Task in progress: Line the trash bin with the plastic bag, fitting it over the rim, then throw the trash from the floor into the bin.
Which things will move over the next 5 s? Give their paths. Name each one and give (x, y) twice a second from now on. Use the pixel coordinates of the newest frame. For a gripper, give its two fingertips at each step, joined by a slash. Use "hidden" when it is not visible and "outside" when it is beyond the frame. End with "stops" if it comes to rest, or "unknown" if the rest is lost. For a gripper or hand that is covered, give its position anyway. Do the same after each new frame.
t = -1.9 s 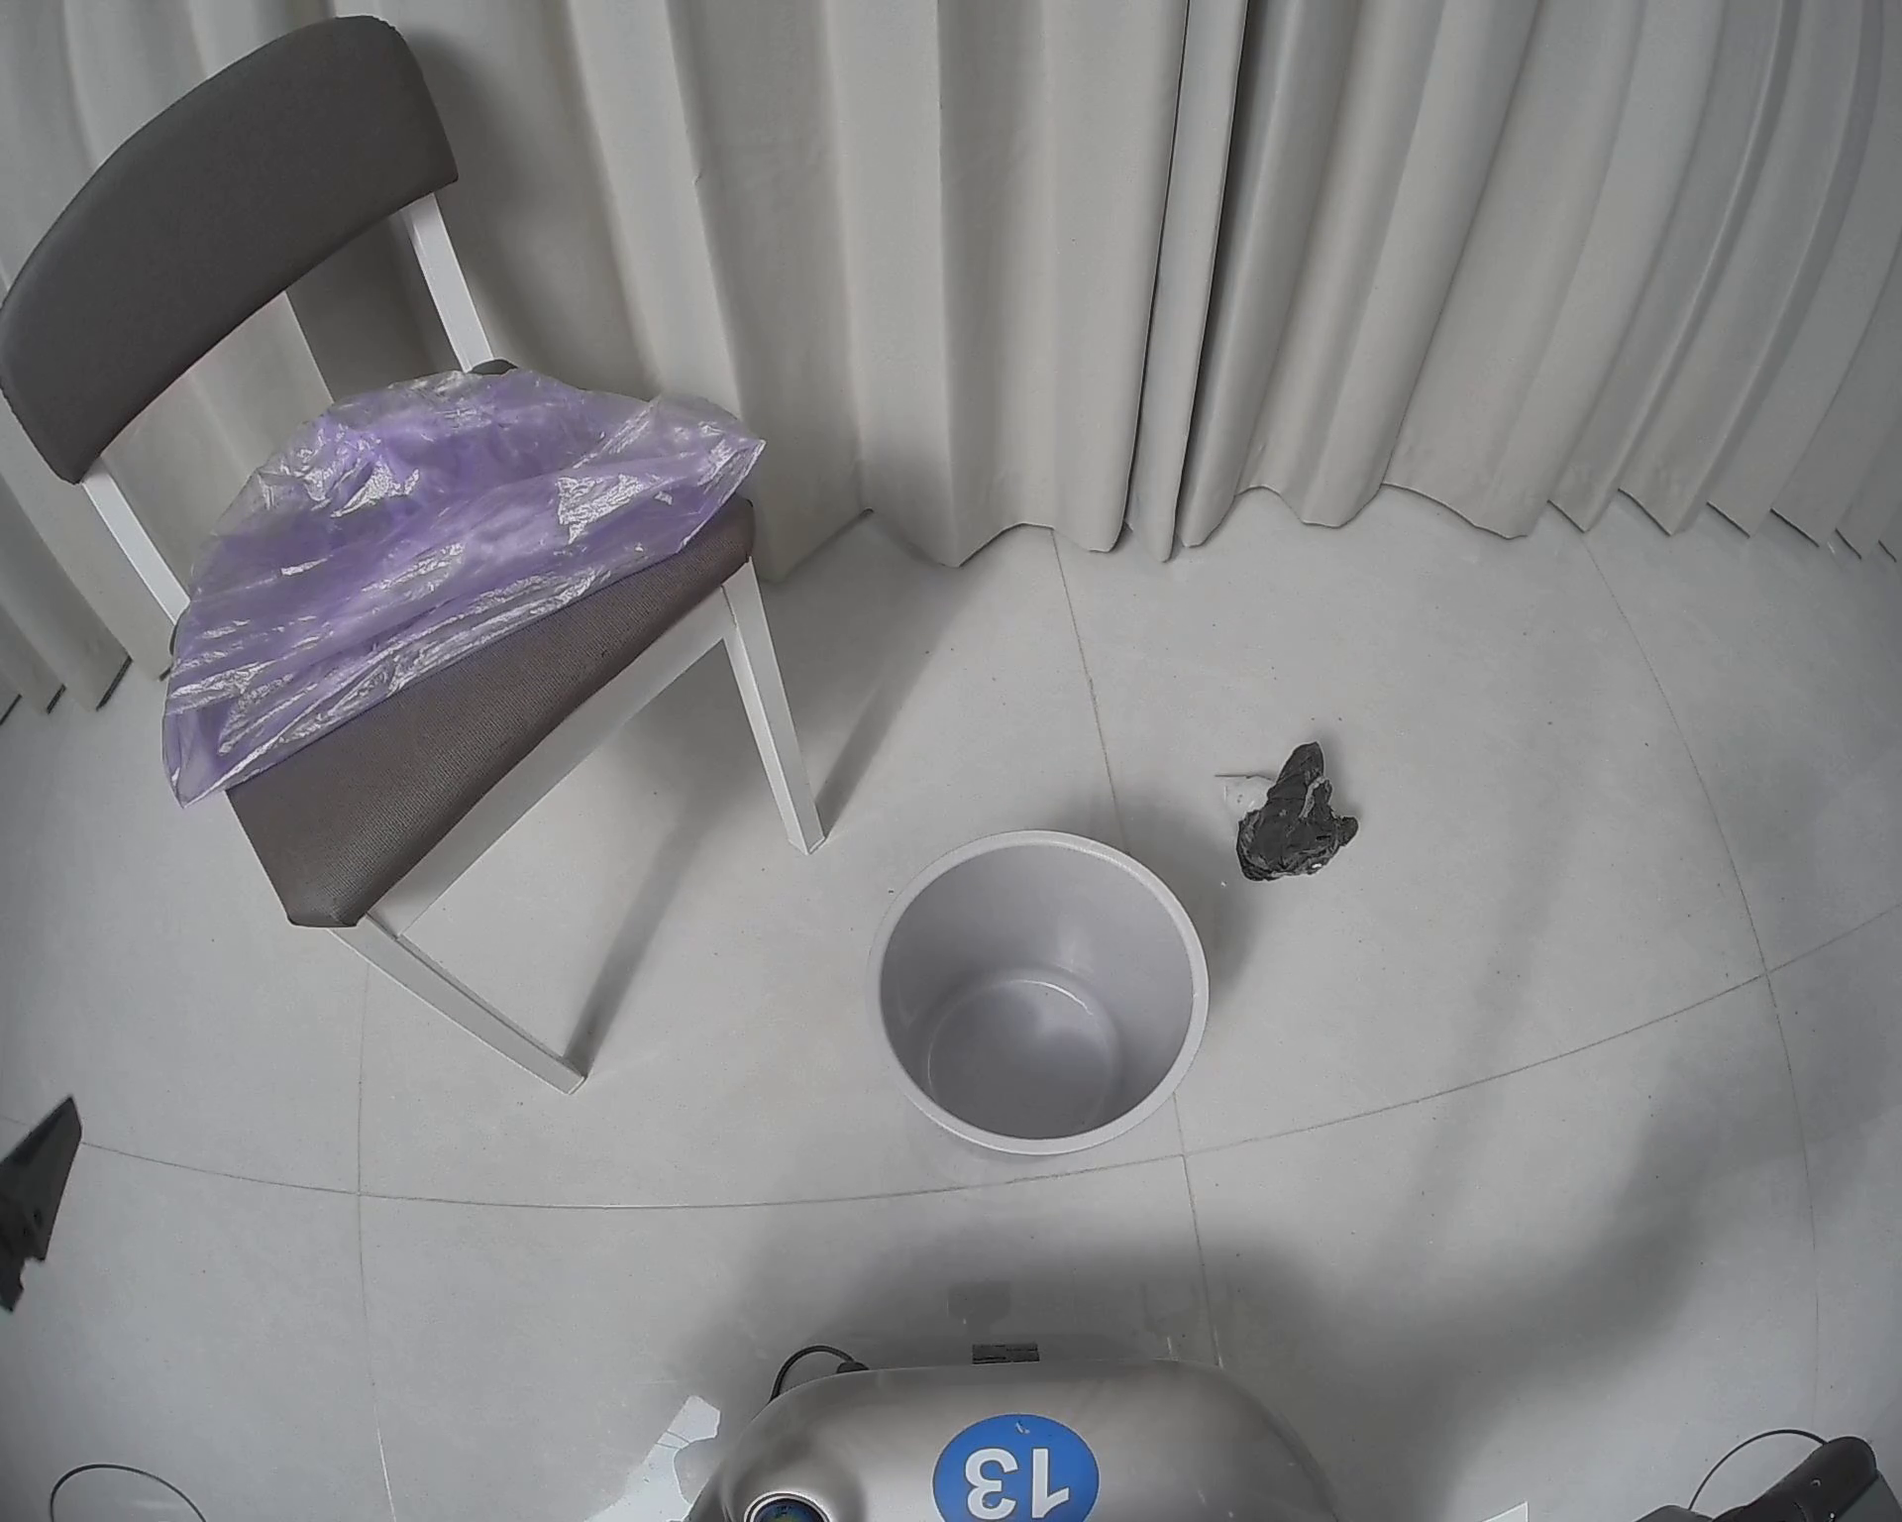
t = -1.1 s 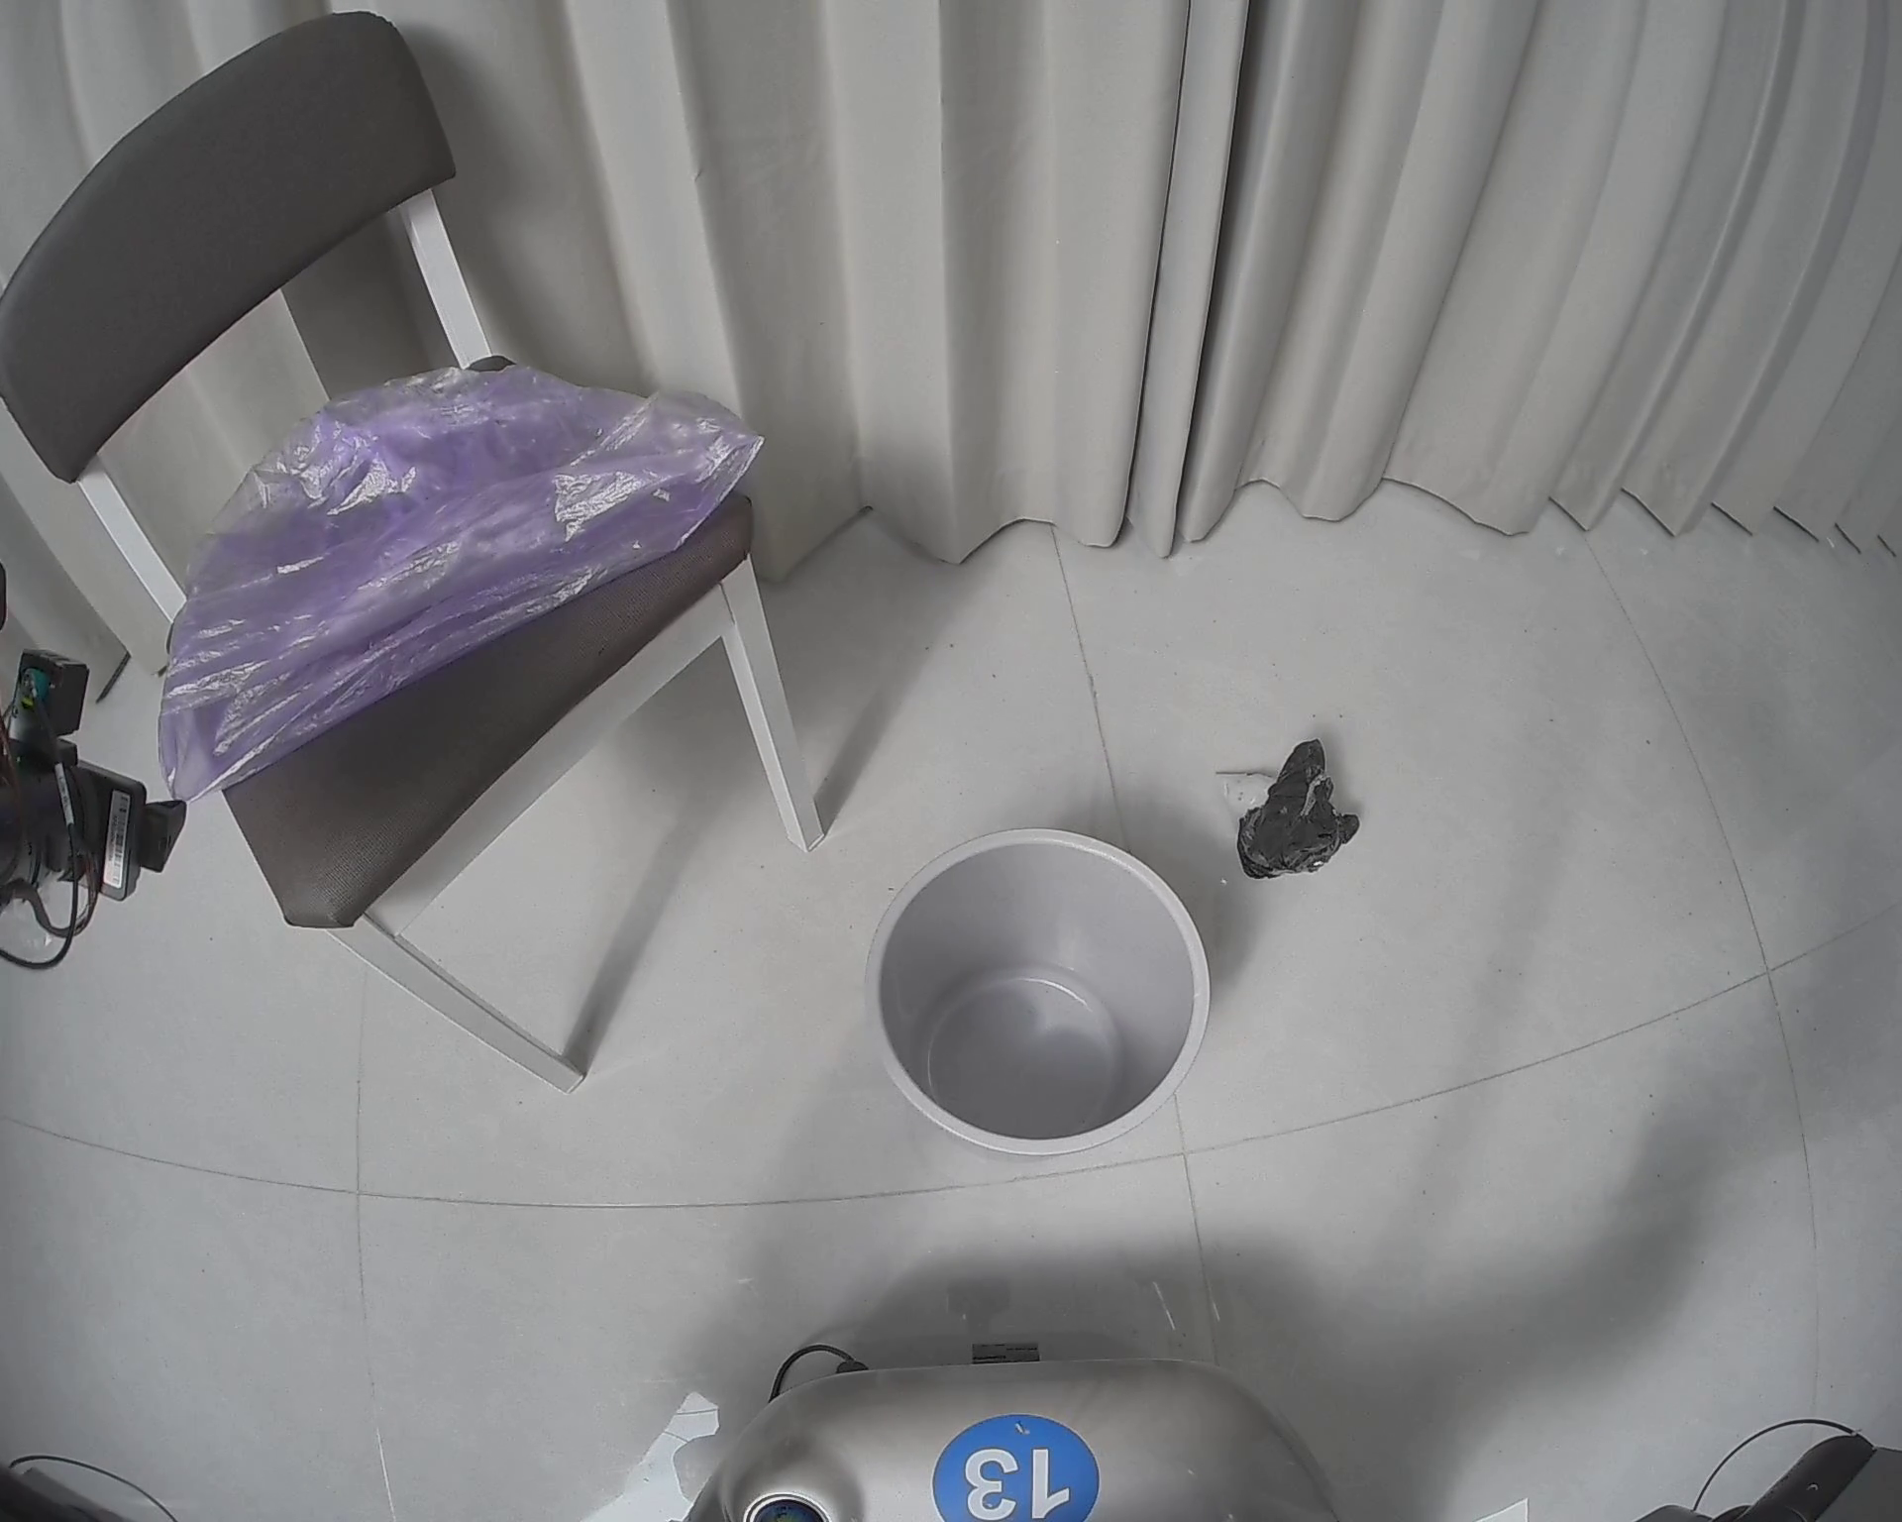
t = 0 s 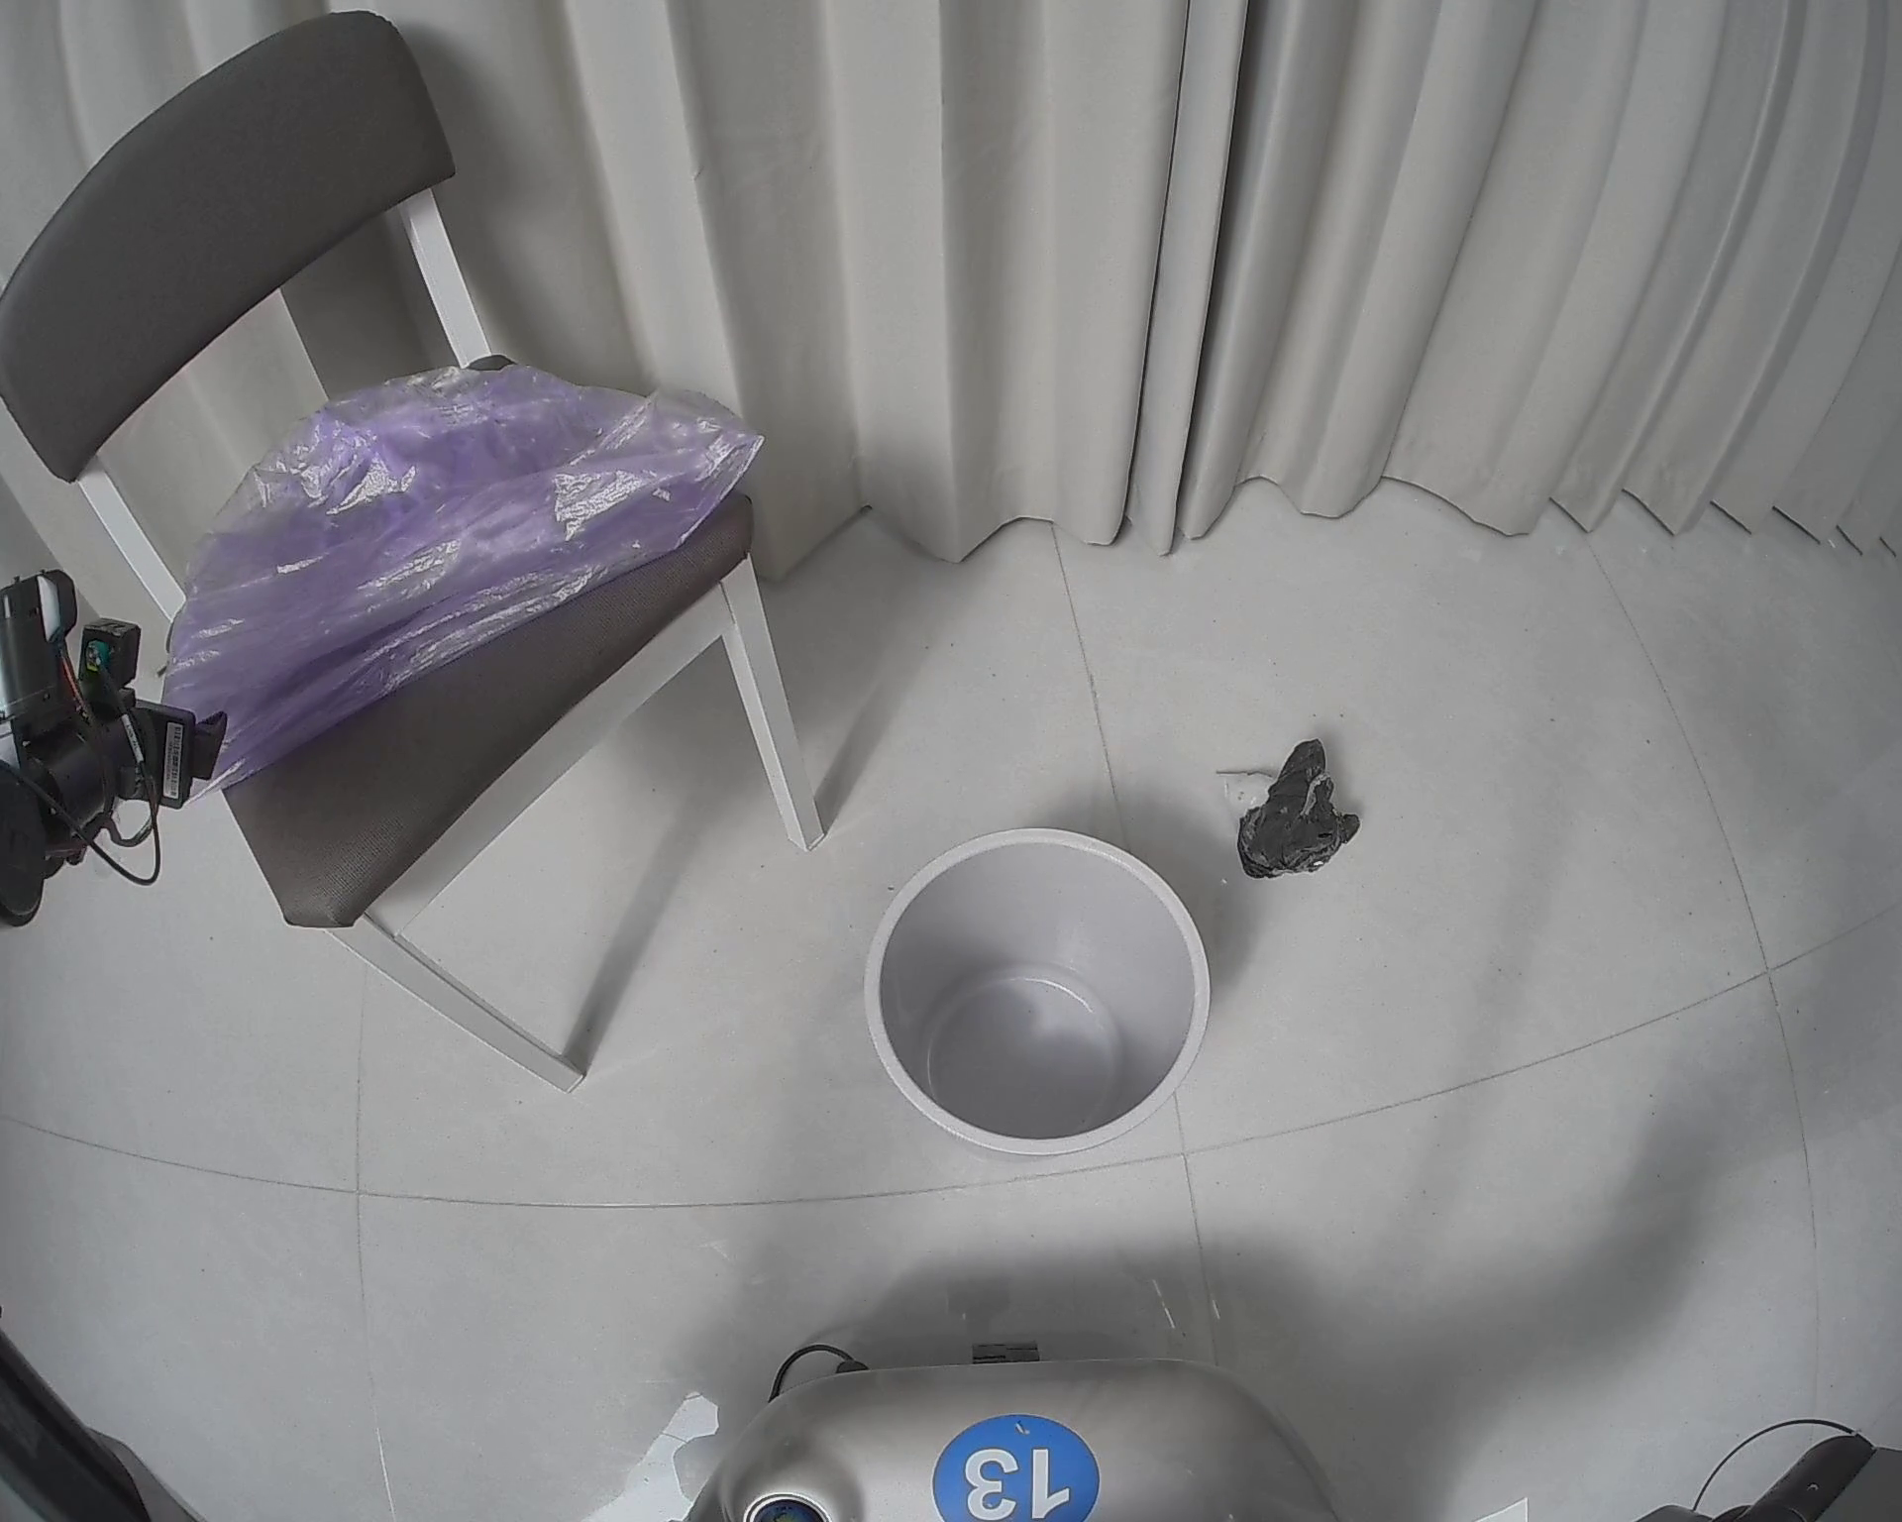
purple plastic bag: (434, 556) (434, 556) (433, 555) (434, 540) (466, 488) (498, 437) (553, 403) (621, 388) (677, 395) (740, 404) (853, 482)
robot's left gripper: (107, 701)/(218, 731) (118, 709)/(225, 740) (152, 718)/(182, 726) (181, 683)/(186, 683) (191, 565)/(197, 565) (310, 370)/(317, 369) (401, 292)/(409, 290) (430, 246)/(438, 244) (490, 184)/(498, 181) (570, 93)/(580, 87) (667, 178)/(678, 172)
robot's right gripper: outside outside outside outside (1802, 501)/(1778, 591) (1652, 652)/(1636, 722) (1539, 794)/(1550, 835) (1497, 898)/(1516, 902) (1431, 1023)/(1481, 984) (1358, 1134)/(1474, 1050) (1310, 1032)/(1431, 995)

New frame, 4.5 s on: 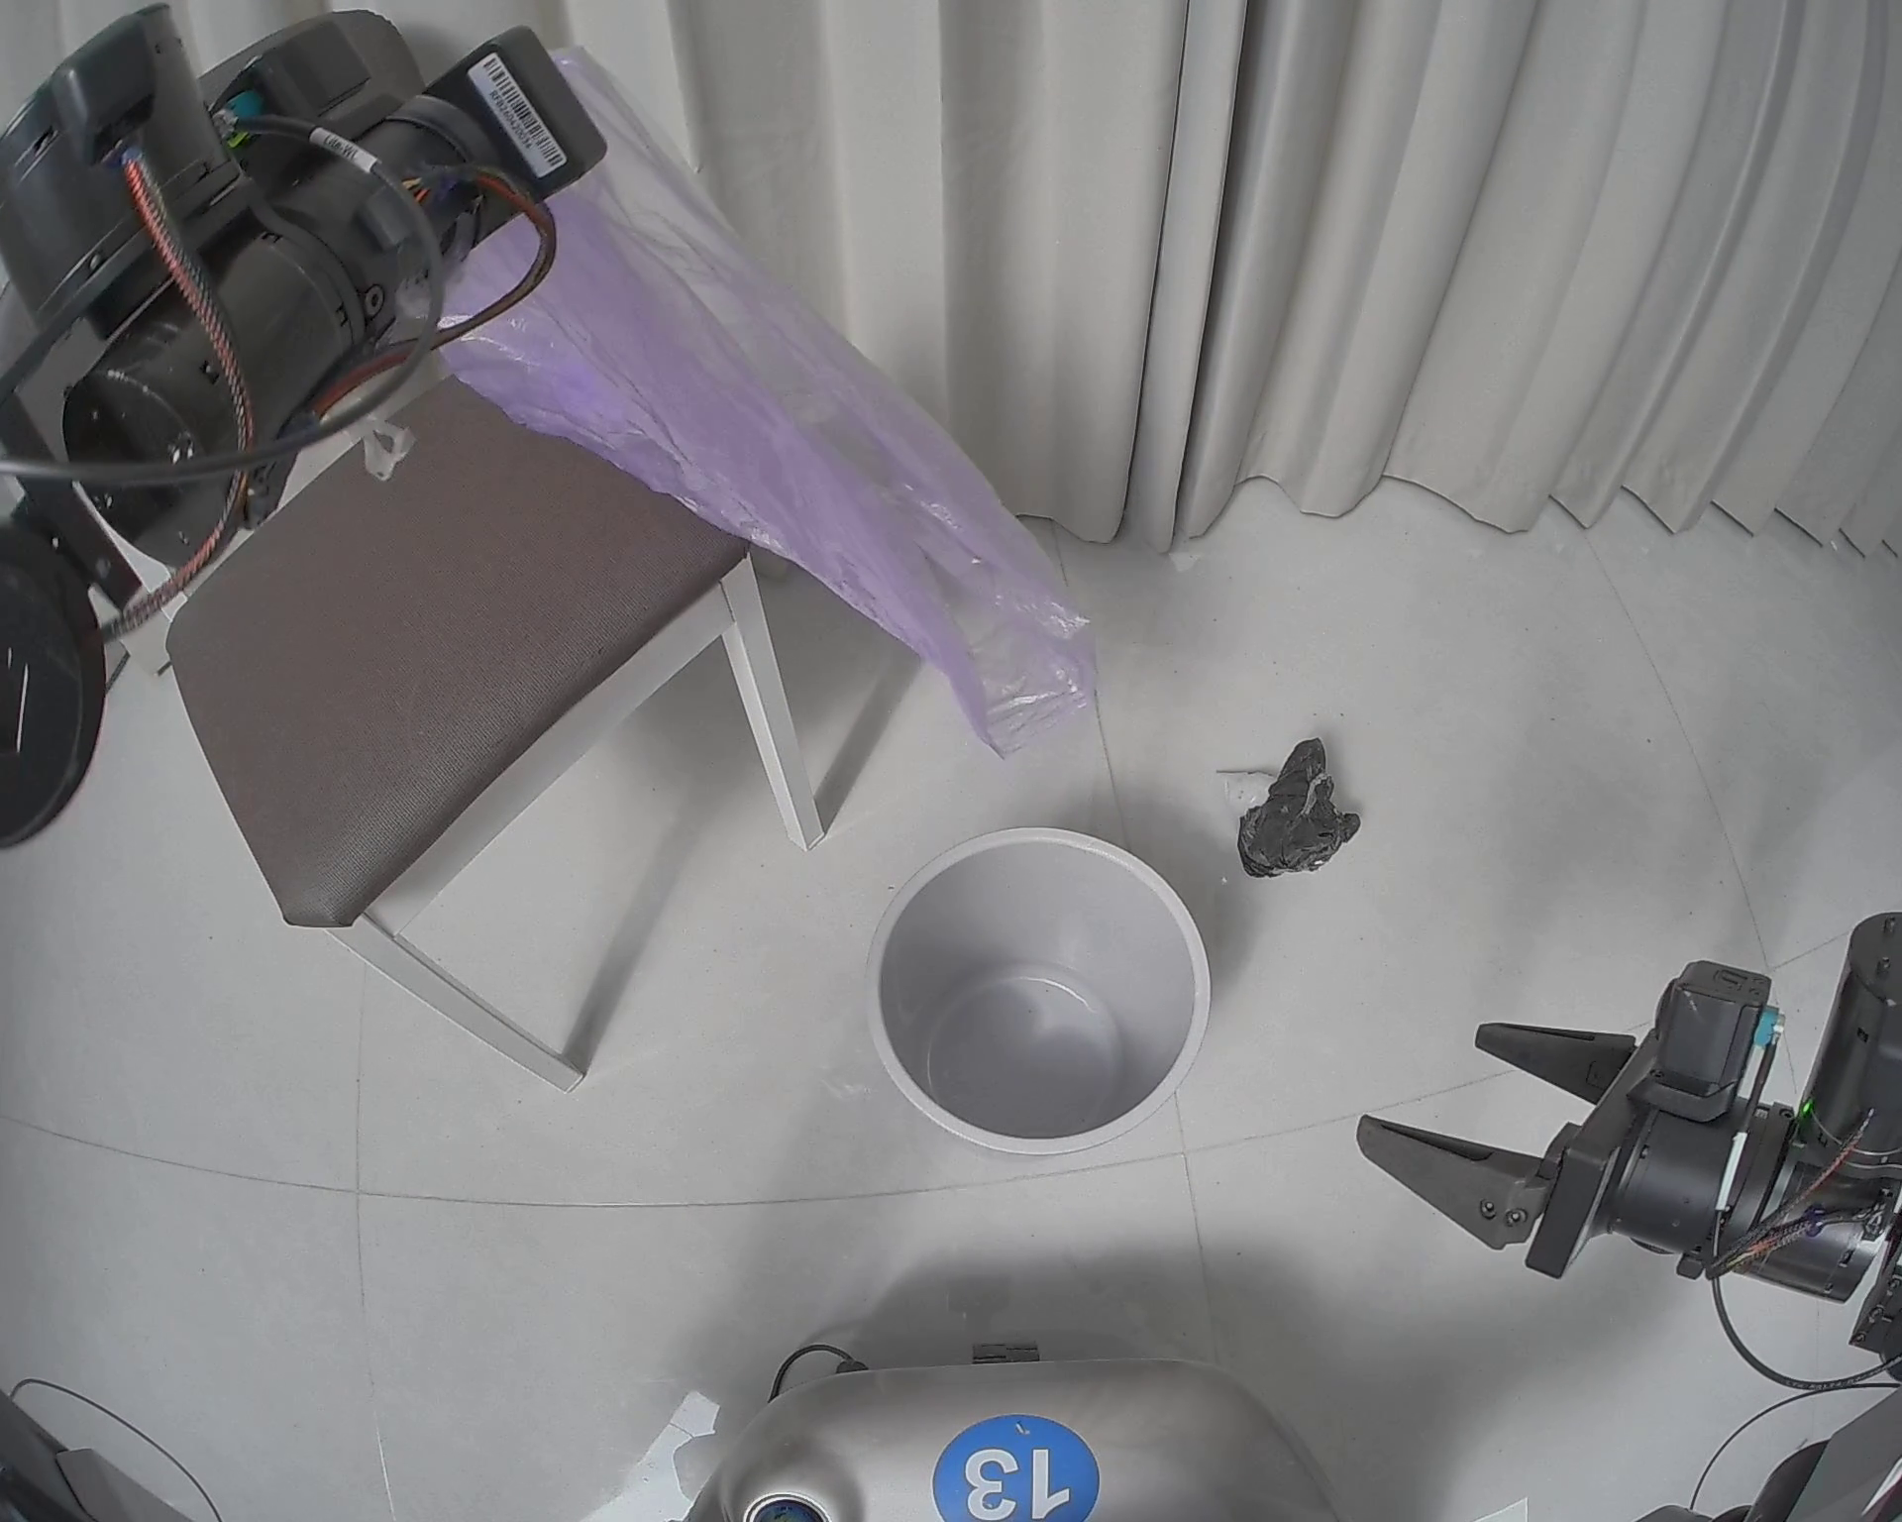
purple plastic bag: (740, 404) (853, 482) (903, 565) (895, 602) (886, 639) (893, 637) (890, 636) (903, 639) (969, 743) (993, 904) (1046, 1002)
robot's left gripper: (570, 93)/(580, 87) (667, 178)/(678, 172) (675, 237)/(685, 230) (708, 173)/(719, 164) (737, 173)/(749, 164) (753, 173)/(765, 164) (746, 169)/(758, 159) (744, 180)/(756, 171) (808, 459)/(821, 456) (694, 753)/(702, 756) (810, 854)/(818, 860)
robot's right gripper: (1358, 1134)/(1474, 1050) (1310, 1032)/(1431, 995) (1241, 1033)/(1365, 1014) (1192, 1018)/(1312, 1032) (1151, 1040)/(1274, 1055) (1144, 1028)/(1265, 1052) (1154, 1045)/(1250, 1062) (1208, 1049)/(1213, 1050) (1315, 1011)/(1321, 1010) (1406, 1035)/(1412, 1032) (1398, 990)/(1404, 986)

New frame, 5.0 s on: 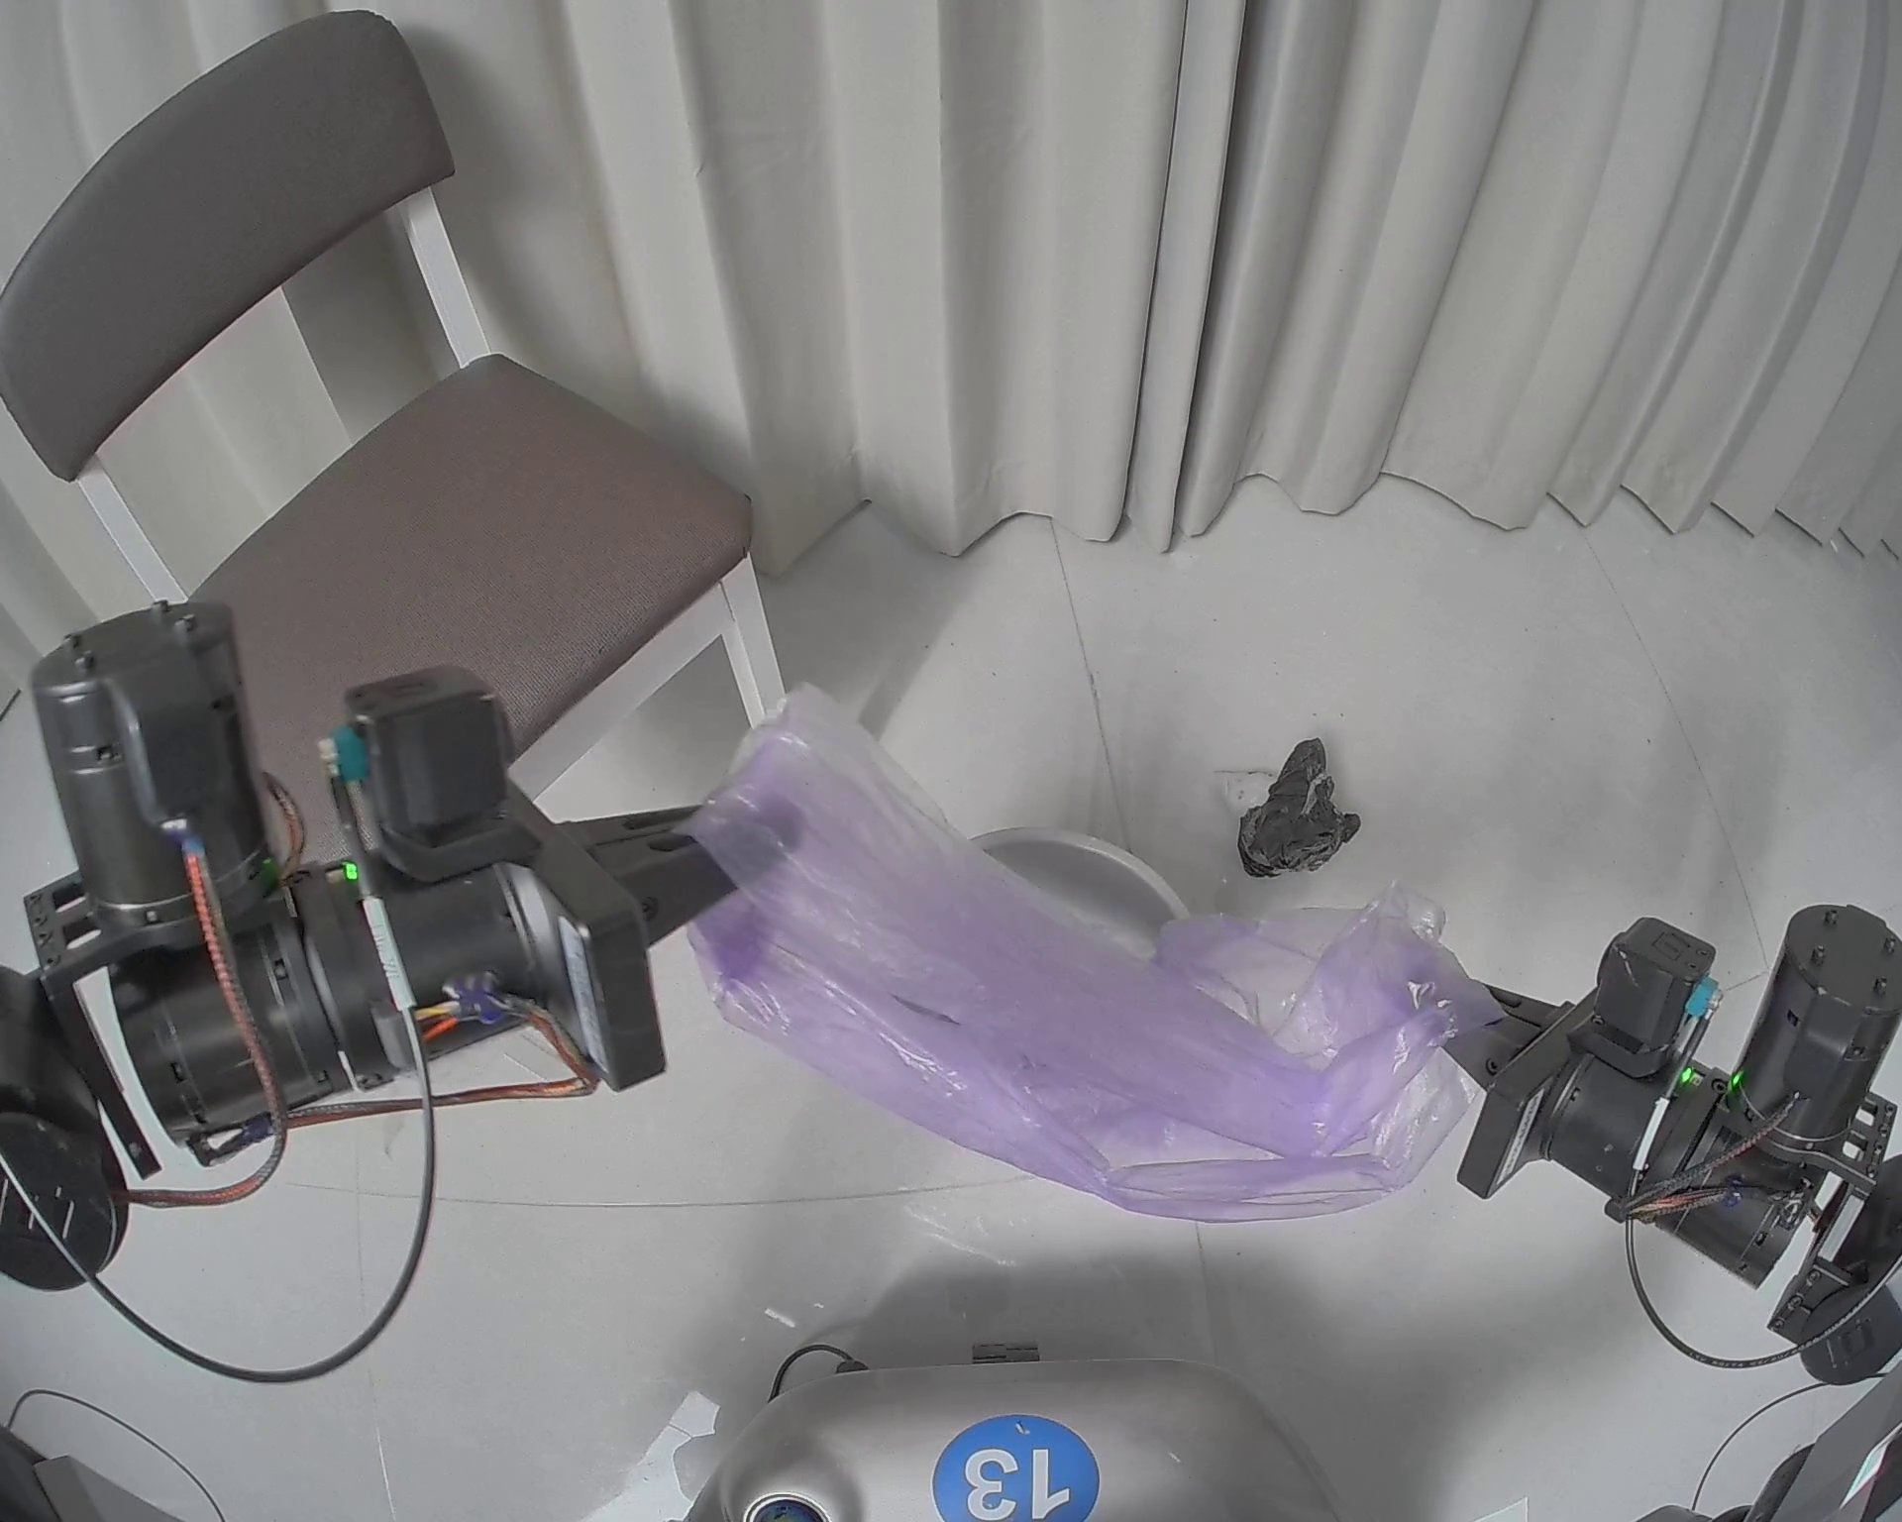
purple plastic bag: (1046, 1002) (1094, 1003) (1143, 1004) (1144, 1001) (1131, 1011) (1113, 1012) (1086, 1000) (1066, 987) (1077, 975) (1072, 1001) (1022, 993)
robot's left gripper: (810, 854)/(818, 860) (1043, 874)/(1052, 880) (1050, 885)/(1059, 890) (976, 900)/(985, 903) (1006, 917)/(1014, 919) (958, 963)/(965, 966) (909, 936)/(916, 937) (862, 850)/(869, 851) (800, 847)/(806, 847) (799, 922)/(805, 923) (745, 891)/(751, 890)
robot's right gripper: (1398, 990)/(1404, 986) (1302, 930)/(1308, 926) (1251, 878)/(1257, 876) (1246, 855)/(1251, 854) (1208, 898)/(1213, 898) (1152, 948)/(1157, 949) (1126, 946)/(1131, 946) (1232, 905)/(1236, 907) (1347, 946)/(1352, 946) (1351, 987)/(1356, 986) (1256, 976)/(1261, 976)

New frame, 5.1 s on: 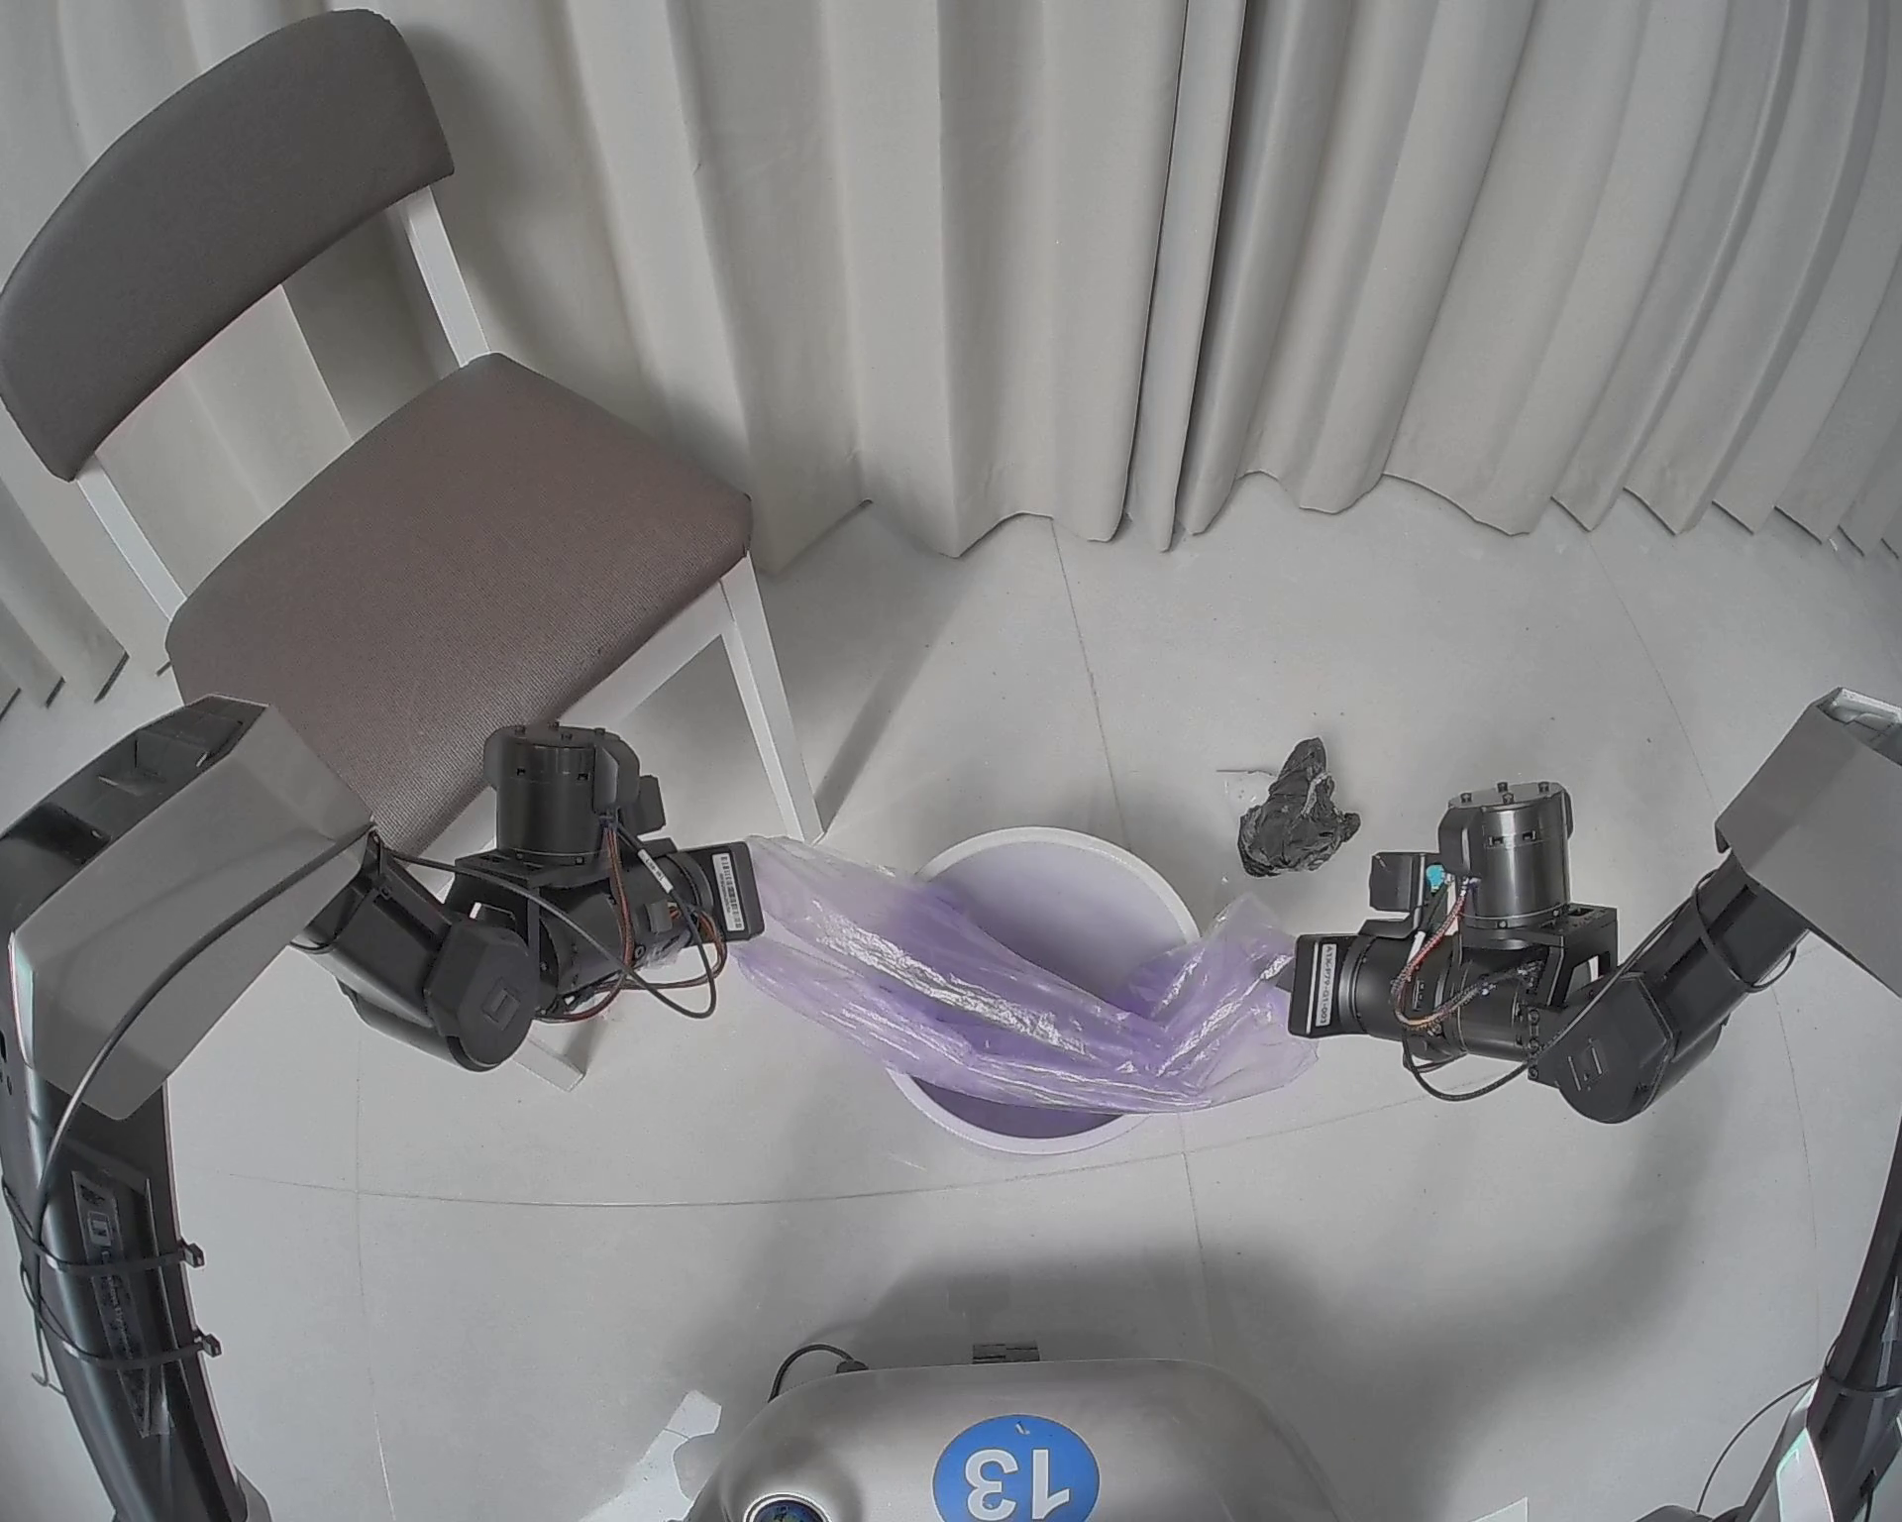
purple plastic bag: (1010, 990) (1023, 1023) (1035, 1057) (1038, 1058) (1039, 1023) (1035, 1032) (1035, 1063) (1035, 1046) (1012, 1013) (1006, 1031) (1035, 1058)
robot's left gripper: (746, 873)/(752, 872) (771, 923)/(778, 922) (723, 1030)/(729, 1030) (756, 1016)/(762, 1016) (747, 927)/(753, 926) (694, 987)/(701, 987) (712, 1047)/(718, 1047) (748, 984)/(754, 984) (674, 955)/(679, 954) (713, 956)/(719, 956) (799, 1017)/(806, 1017)
robot's right gripper: (1259, 970)/(1263, 970) (1288, 1011)/(1293, 1011) (1331, 1042)/(1335, 1041) (1314, 1050)/(1319, 1049) (1305, 972)/(1309, 973) (1374, 1011)/(1379, 1011) (1368, 1073)/(1372, 1071) (1321, 1043)/(1326, 1043) (1304, 1047)/(1309, 1048) (1296, 1075)/(1301, 1074) (1305, 1100)/(1309, 1098)

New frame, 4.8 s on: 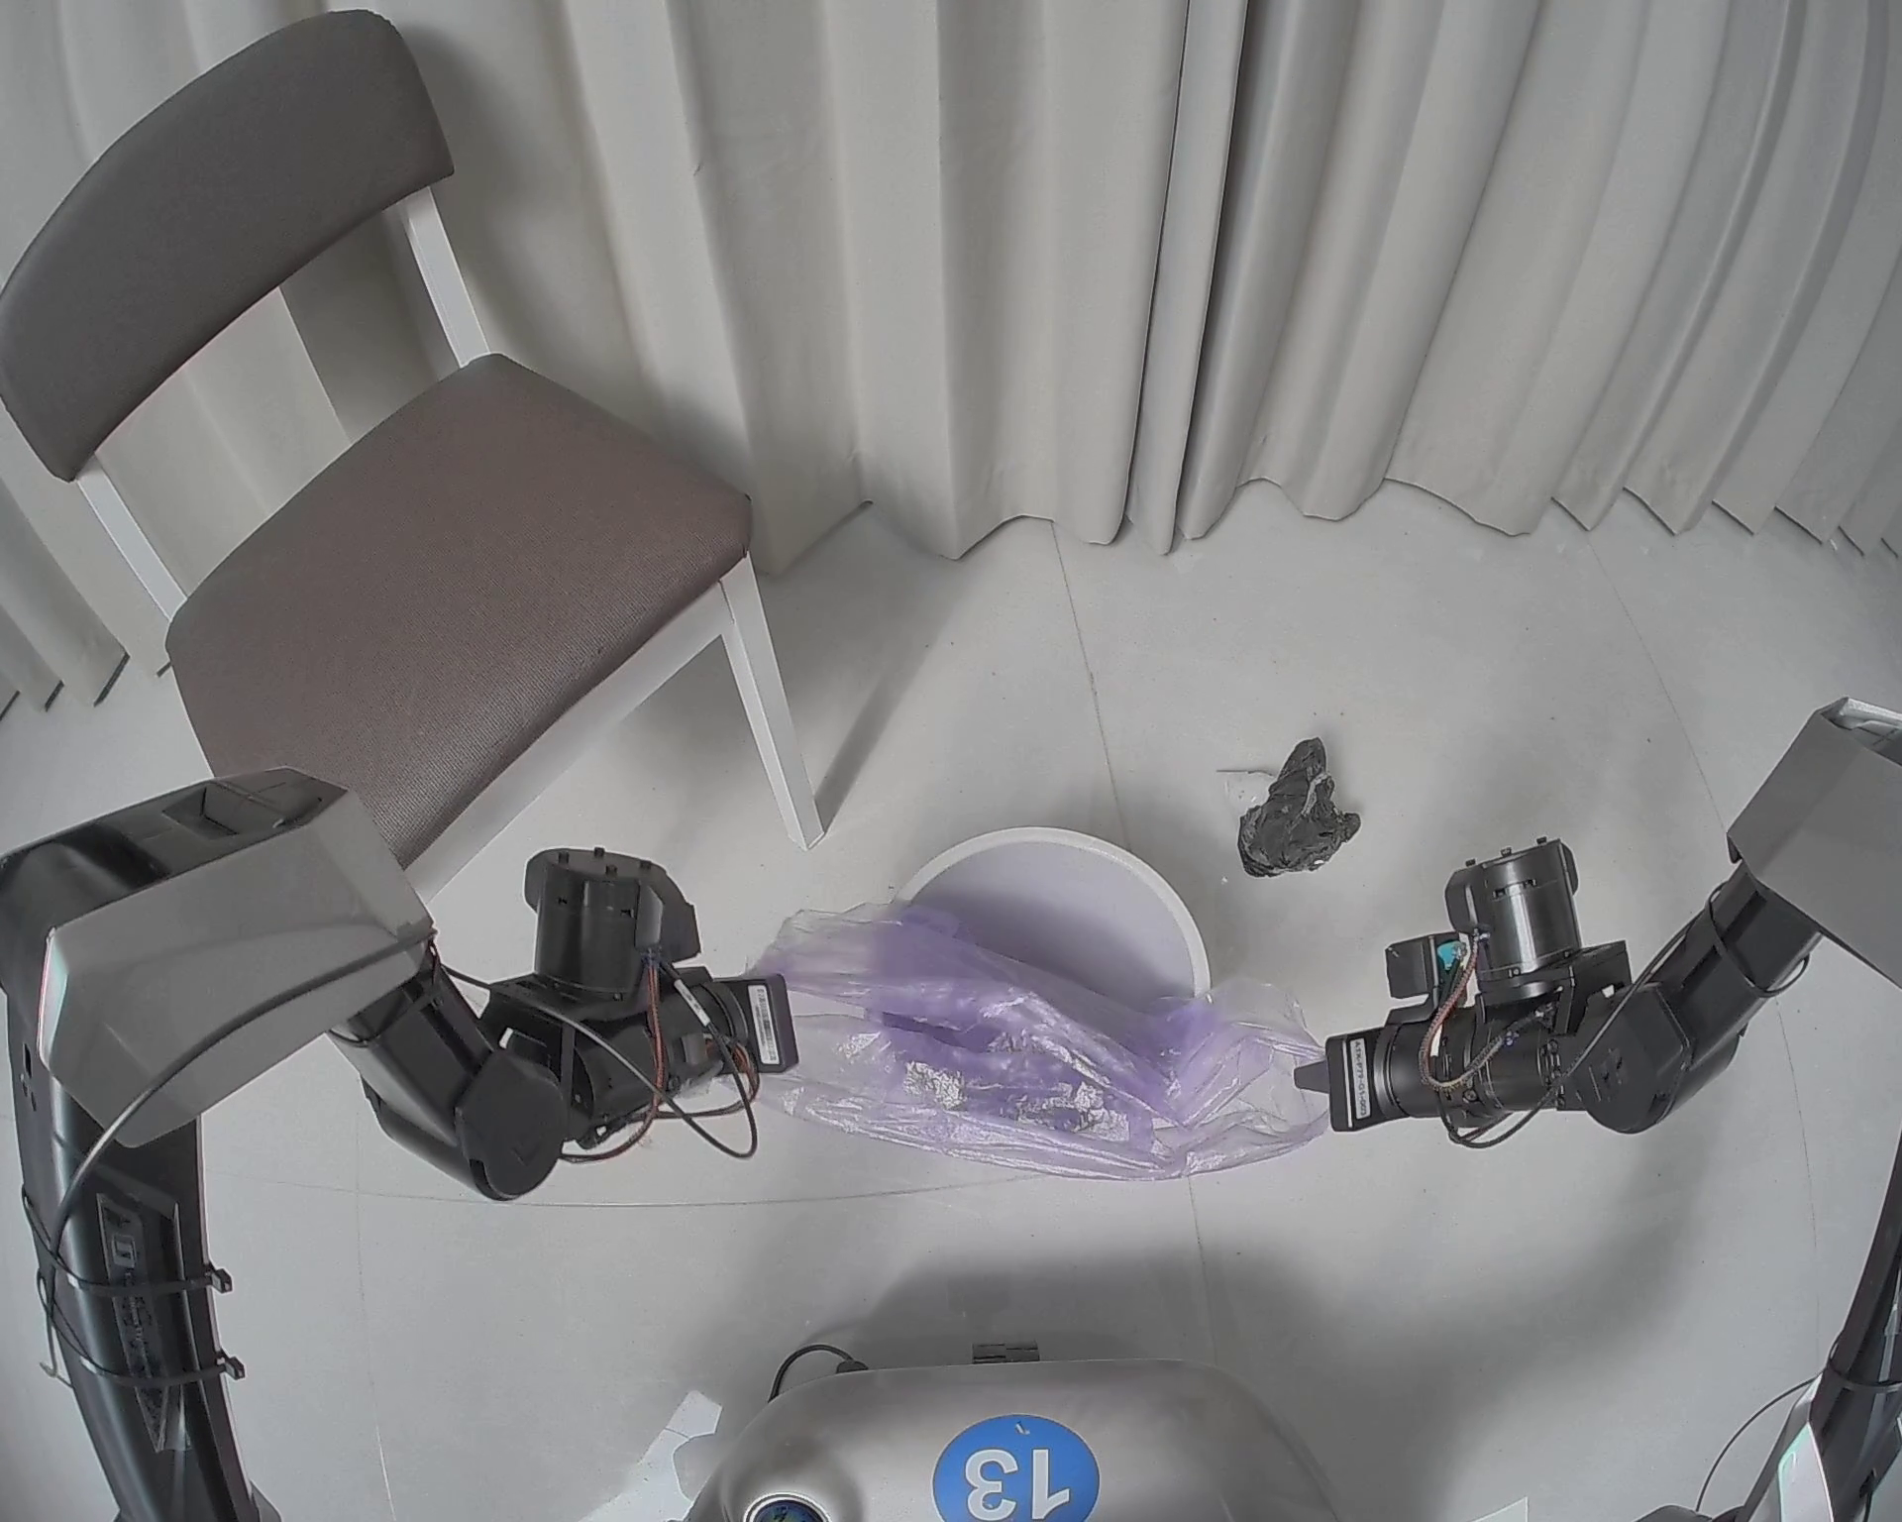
purple plastic bag: (1034, 1052) (1037, 1067) (1032, 1079) (1026, 1081) (1017, 1050) (1007, 1025) (1008, 1020) (1025, 1029) (1038, 1038) (1022, 1039) (997, 1021)
robot's left gripper: (782, 1014)/(788, 1014) (772, 1058)/(778, 1058) (742, 1125)/(748, 1125) (768, 1059)/(774, 1059) (749, 977)/(754, 977) (729, 917)/(735, 916) (747, 887)/(753, 887) (760, 899)/(765, 899) (761, 896)/(767, 895) (755, 894)/(760, 894) (739, 850)/(744, 849)
robot's right gripper: (1300, 1091)/(1305, 1089) (1330, 1124)/(1334, 1121) (1348, 1180)/(1352, 1177) (1326, 1148)/(1330, 1145) (1291, 1123)/(1296, 1121) (1278, 1117)/(1283, 1116) (1277, 1121)/(1284, 1118) (1284, 1142)/(1390, 1089) (1327, 1176)/(1441, 1112) (1241, 1150)/(1353, 1092) (1195, 1141)/(1301, 1099)

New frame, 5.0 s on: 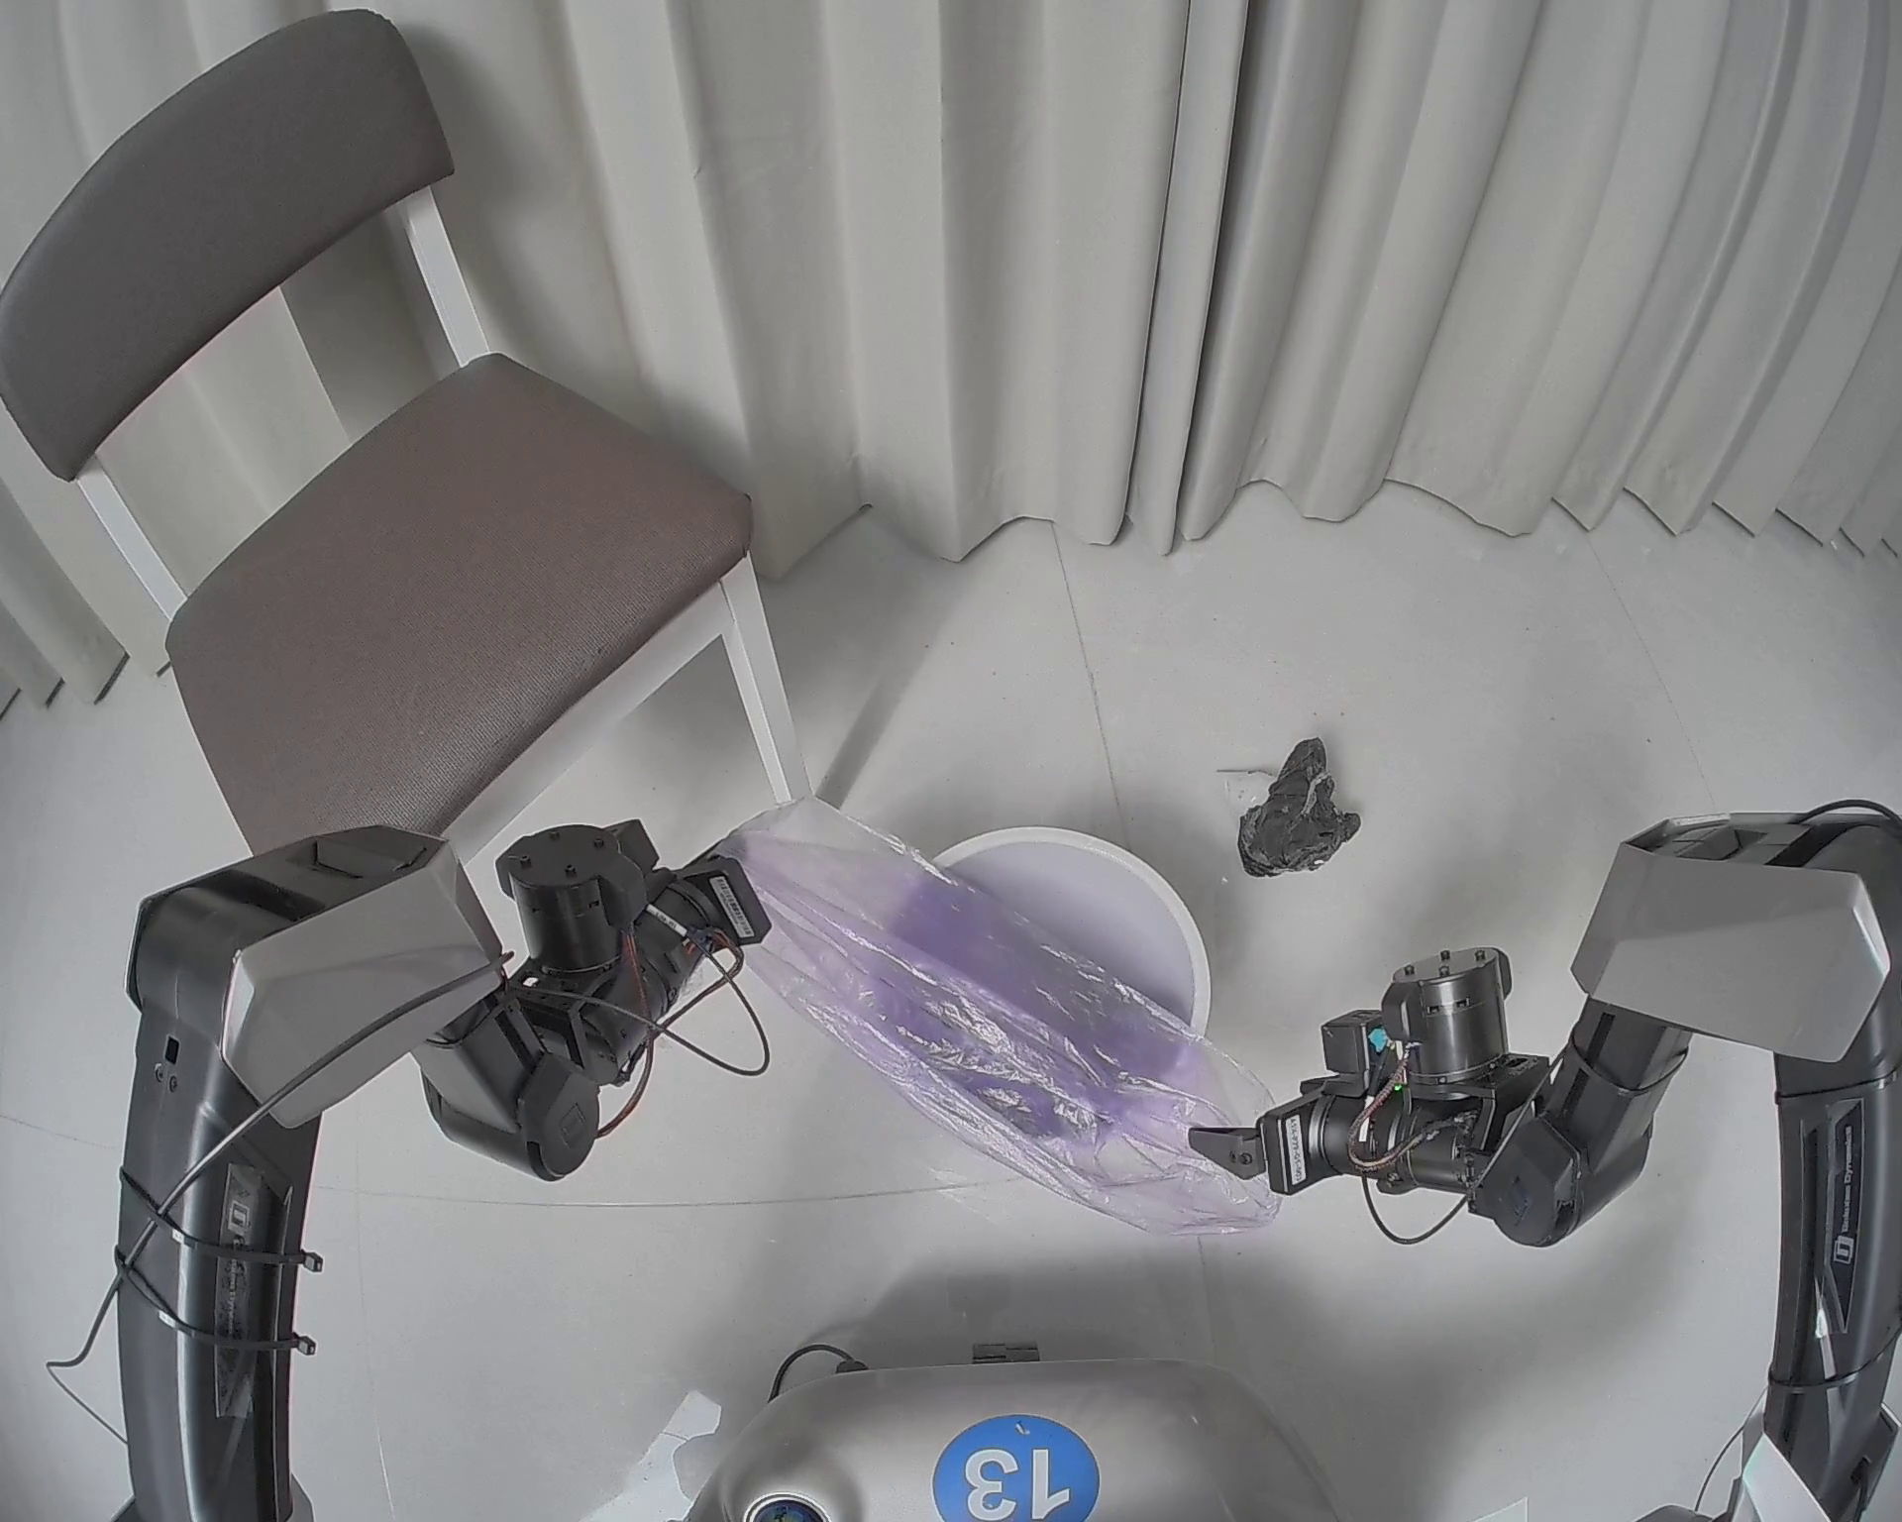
purple plastic bag: (996, 1020) (1007, 1009) (1018, 999) (1032, 1010) (1041, 1017) (1029, 1011) stops
robot's left gripper: (737, 848)/(742, 847) (735, 830)/(740, 828) (747, 867)/(752, 866) (770, 922)/(775, 922) (797, 924)/(802, 924) (717, 905)/(829, 901) (634, 947)/(747, 967) (673, 939)/(788, 948) (642, 904)/(753, 892) (576, 794)/(689, 775) (487, 597)/(610, 568)
robot's right gripper: (1195, 1143)/(1301, 1100) (1205, 1099)/(1312, 1061) (1253, 971)/(1362, 961) (1268, 1004)/(1374, 984) (1327, 968)/(1426, 961) (1303, 977)/(1404, 962) (1309, 977)/(1411, 955) (1286, 1000)/(1390, 973) (1231, 1030)/(1343, 987) (1154, 969)/(1274, 875) (1086, 1040)/(1212, 932)

